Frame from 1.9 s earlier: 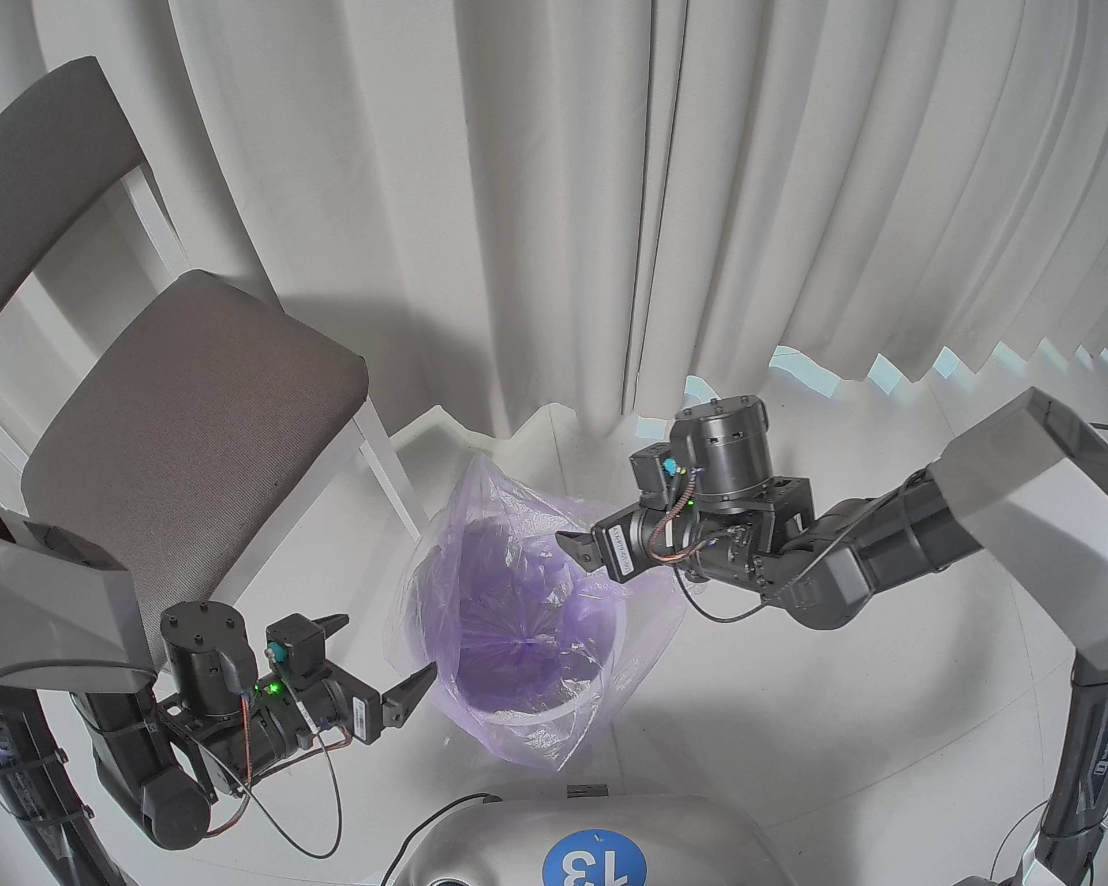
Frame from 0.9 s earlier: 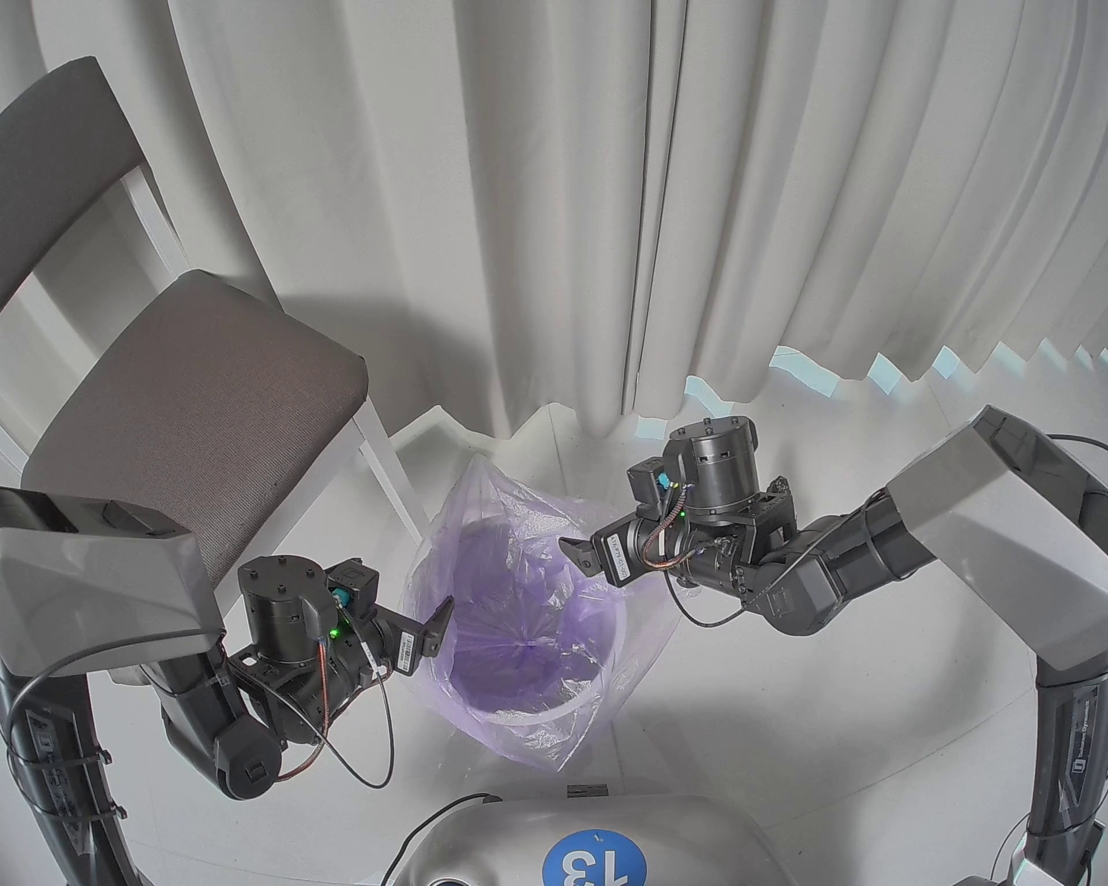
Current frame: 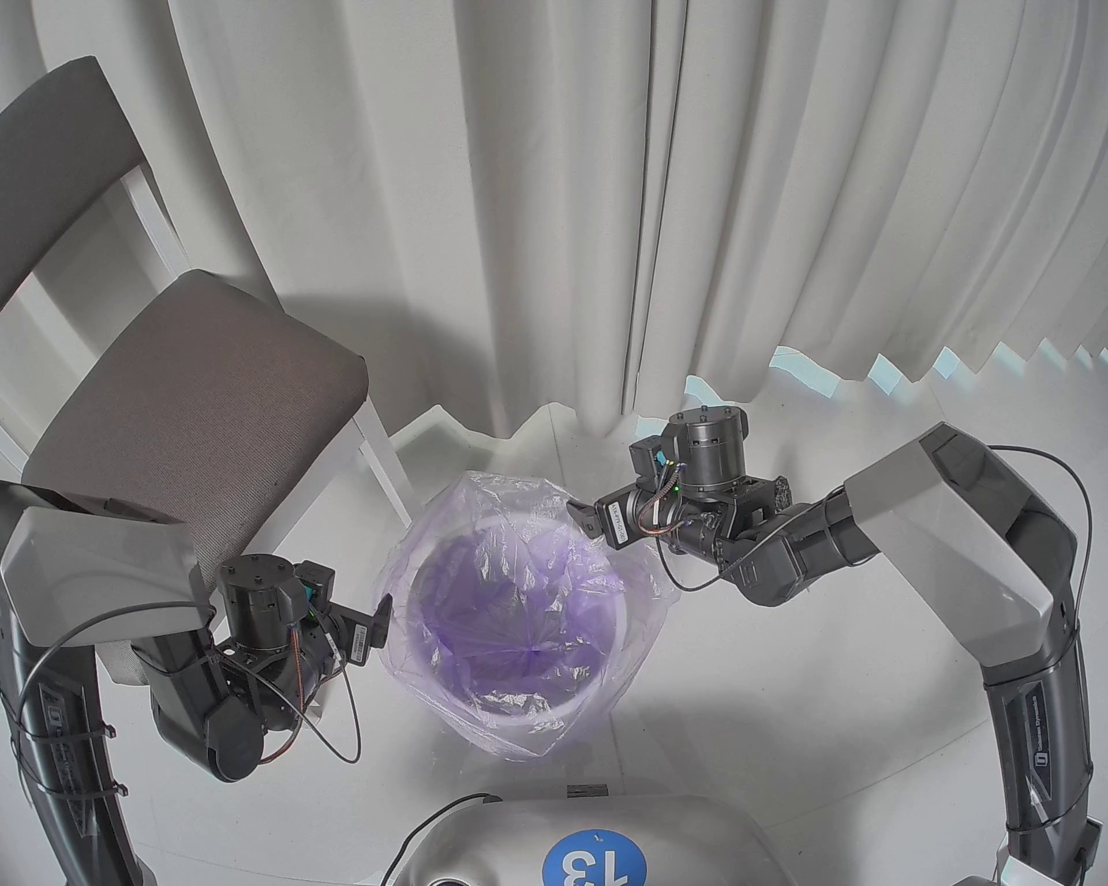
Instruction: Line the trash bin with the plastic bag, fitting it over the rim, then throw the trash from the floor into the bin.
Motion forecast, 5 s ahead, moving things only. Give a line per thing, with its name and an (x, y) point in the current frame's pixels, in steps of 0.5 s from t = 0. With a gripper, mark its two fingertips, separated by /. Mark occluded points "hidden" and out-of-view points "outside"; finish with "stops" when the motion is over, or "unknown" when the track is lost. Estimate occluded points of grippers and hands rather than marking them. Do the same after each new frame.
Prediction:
robot's left gripper: (306, 570)/(388, 601) (303, 571)/(383, 599) (299, 583)/(378, 609) (306, 597)/(384, 624) (307, 620)/(385, 652) (320, 663)/(397, 702) (345, 654)/(418, 689) (360, 647)/(429, 679) (347, 649)/(418, 682) (331, 666)/(405, 704) (361, 659)/(419, 711)
robot's right gripper: (571, 497)/(645, 466) (567, 487)/(638, 459) (572, 494)/(641, 468) (587, 488)/(656, 467) (638, 551)/(706, 519) (668, 605)/(735, 562) (664, 620)/(730, 577) (642, 608)/(706, 569) (647, 612)/(707, 576) (705, 634)/(759, 580) (710, 643)/(755, 576)

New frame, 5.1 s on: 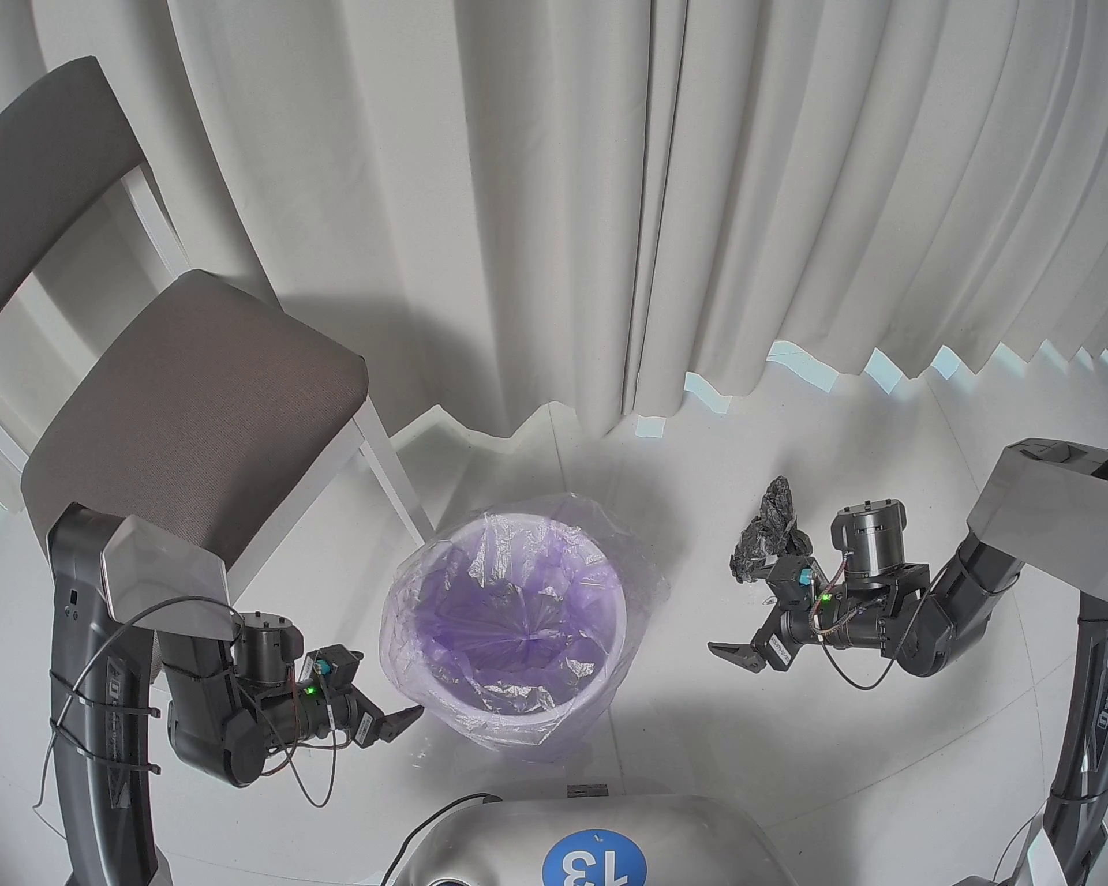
robot's left gripper: (369, 657)/(424, 709) (402, 666)/(412, 676) (407, 656)/(409, 658) (403, 635)/(406, 638) (370, 637)/(424, 690) (361, 649)/(418, 708) (374, 655)/(432, 719) (369, 657)/(426, 719) (369, 657)/(427, 718) (379, 648)/(435, 707) (409, 671)/(412, 674)
robot's right gripper: (712, 644)/(756, 577) (722, 644)/(766, 577) (692, 639)/(734, 571) (664, 641)/(698, 573) (645, 639)/(672, 565) (630, 639)/(652, 564) (612, 636)/(627, 574) (629, 608)/(630, 604) (635, 631)/(641, 612) (647, 679)/(662, 612) (704, 640)/(722, 564)

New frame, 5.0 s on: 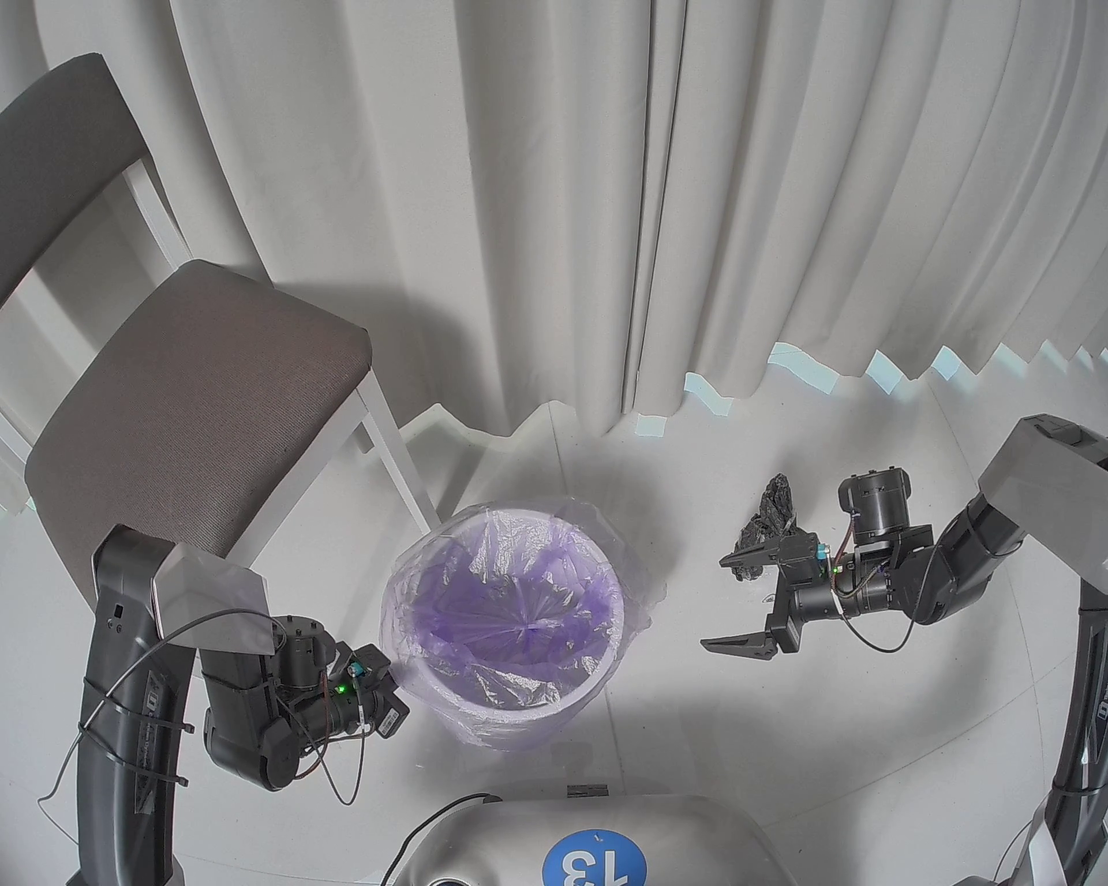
robot's left gripper: (409, 671)/(412, 674) (407, 651)/(414, 659) (416, 631)/(459, 691) (438, 639)/(440, 641) (432, 612)/(434, 615) (393, 597)/(426, 646) (394, 598)/(434, 658) (401, 615)/(441, 684) (414, 614)/(453, 684) (429, 636)/(430, 639) (422, 638)/(424, 643)
robot's right gripper: (704, 640)/(722, 564) (690, 635)/(708, 556) (690, 650)/(707, 570) (689, 642)/(706, 562) (672, 629)/(689, 547) (661, 632)/(678, 550) (668, 640)/(685, 555) (674, 643)/(692, 556) stops

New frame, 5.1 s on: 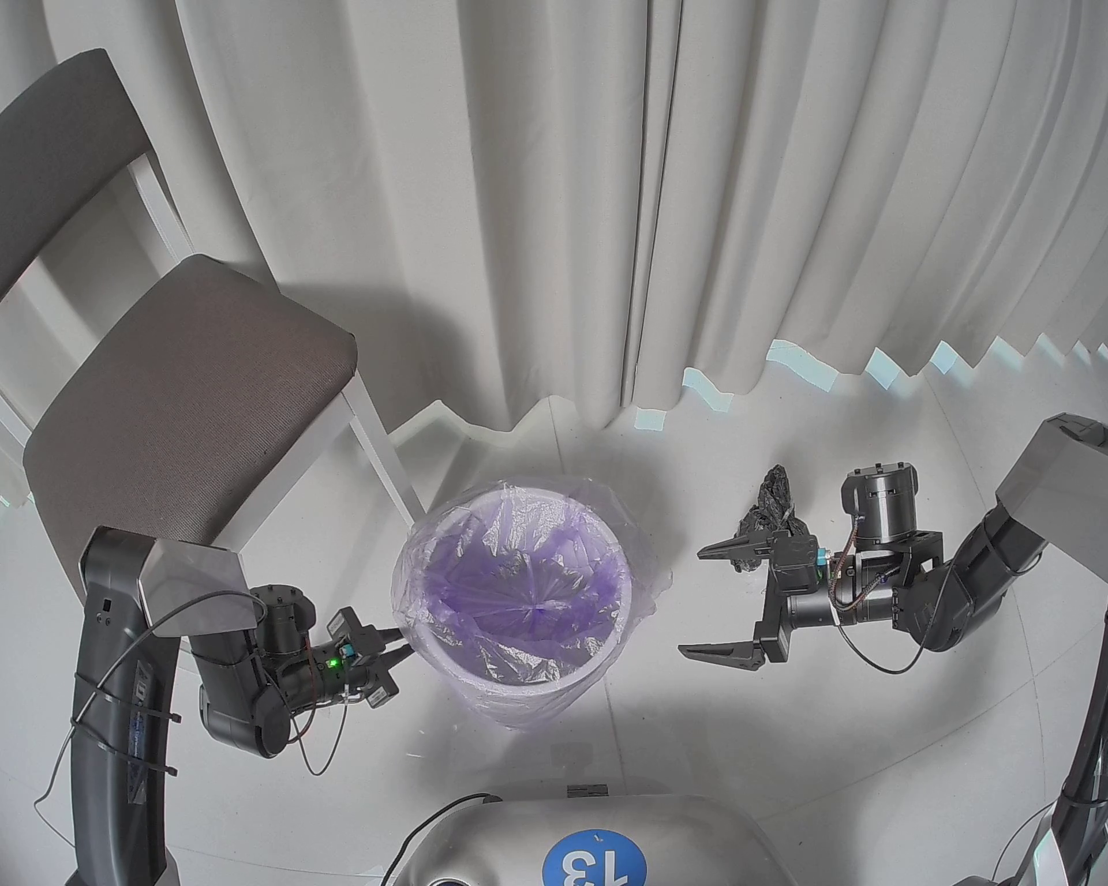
robot's left gripper: (411, 634)/(421, 652) (390, 597)/(431, 672) (405, 592)/(444, 663) (428, 624)/(430, 627) (436, 625)/(438, 628) (448, 632)/(450, 637) (417, 601)/(452, 673) (414, 627)/(449, 700) (411, 639)/(445, 712) stops
robot's right gripper: (681, 649)/(700, 560) (685, 645)/(703, 553) (685, 641)/(704, 548) (686, 638)/(705, 546) (672, 632)/(691, 544) (650, 632)/(668, 543) (555, 676)/(566, 576) (536, 613)/(562, 526) (534, 628)/(555, 545) (526, 678)/(540, 589) (524, 693)/(537, 603)

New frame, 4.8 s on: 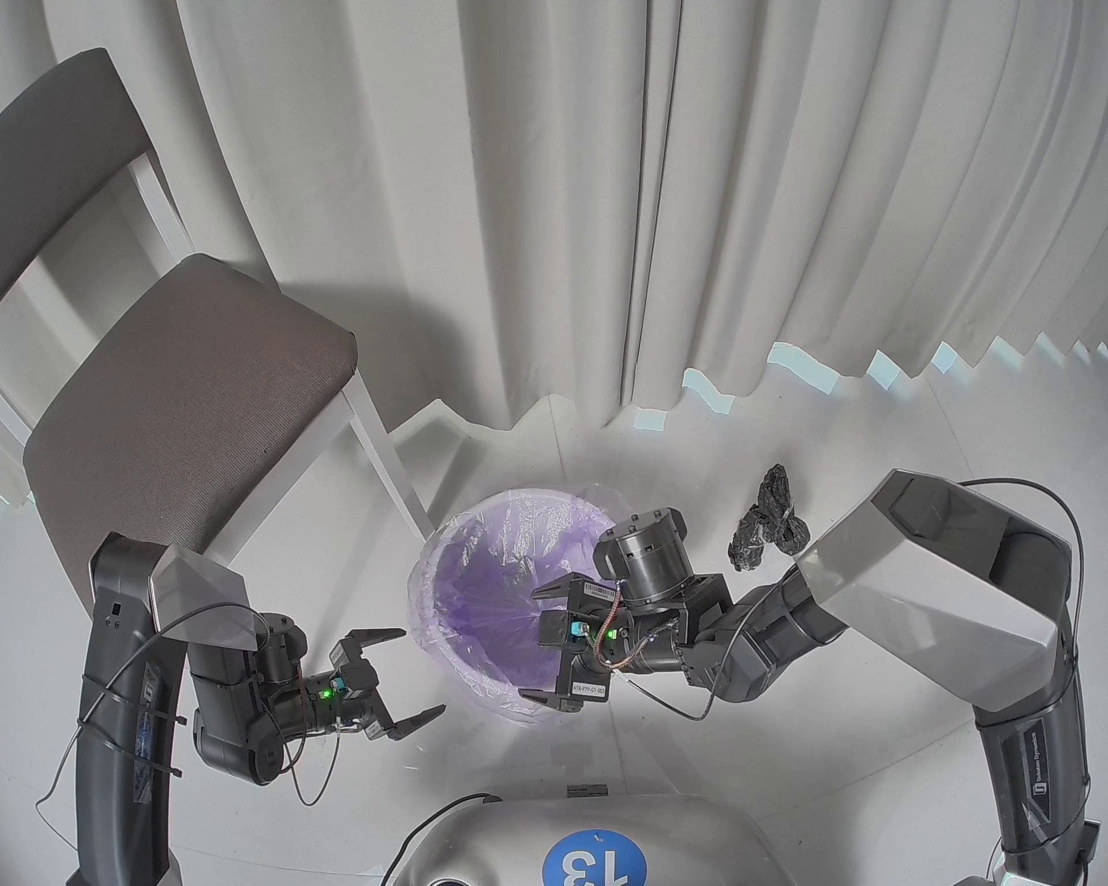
robot's left gripper: (407, 638)/(442, 710) (406, 638)/(442, 710) (407, 637)/(442, 709) (406, 636)/(443, 708) (407, 643)/(443, 715) (406, 645)/(442, 716) (404, 649)/(439, 723) (393, 616)/(434, 701) (403, 551)/(461, 644) (359, 452)/(443, 539) (308, 398)/(405, 465)
robot's right gripper: (521, 692)/(534, 601) (526, 696)/(539, 608) (528, 698)/(541, 613) (539, 715)/(550, 626) (572, 714)/(585, 603) (561, 560)/(601, 451) (692, 549)/(751, 460) (763, 549)/(834, 470) (829, 596)/(901, 528) (893, 494)/(970, 443) (859, 475)/(936, 431)

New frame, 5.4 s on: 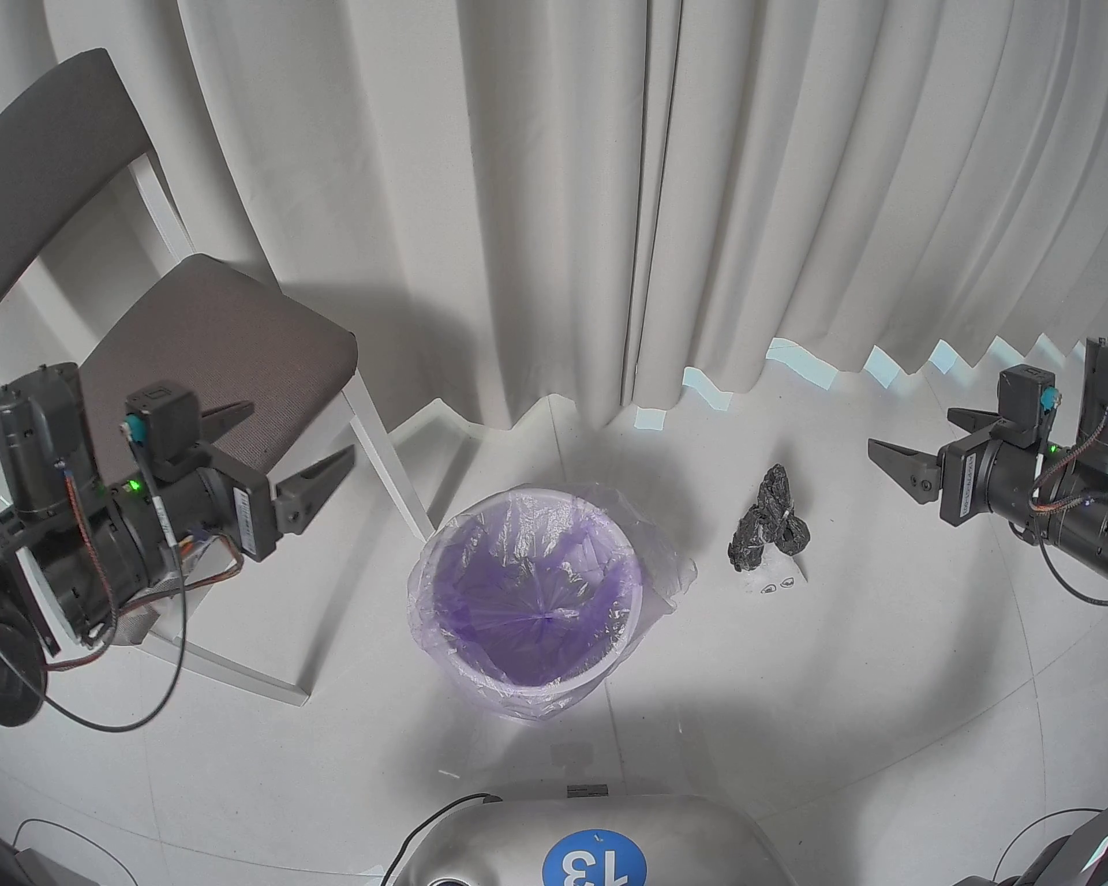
robot's left gripper: (233, 413)/(330, 459) (129, 381)/(221, 421) (127, 365)/(220, 405) (126, 356)/(218, 396) (131, 365)/(223, 407) (133, 375)/(225, 423) (133, 385)/(225, 438) (135, 394)/(227, 450) (134, 401)/(225, 460) (138, 412)/(230, 473) (138, 413)/(230, 474)
robot's right gripper: (877, 443)/(953, 416) (830, 451)/(906, 432) (789, 455)/(860, 456) (759, 472)/(823, 482) (756, 463)/(813, 481) (755, 465)/(811, 484) (745, 492)/(803, 505) (738, 508)/(796, 519) (736, 507)/(794, 518) (735, 509)/(792, 520) (762, 518)/(766, 519)

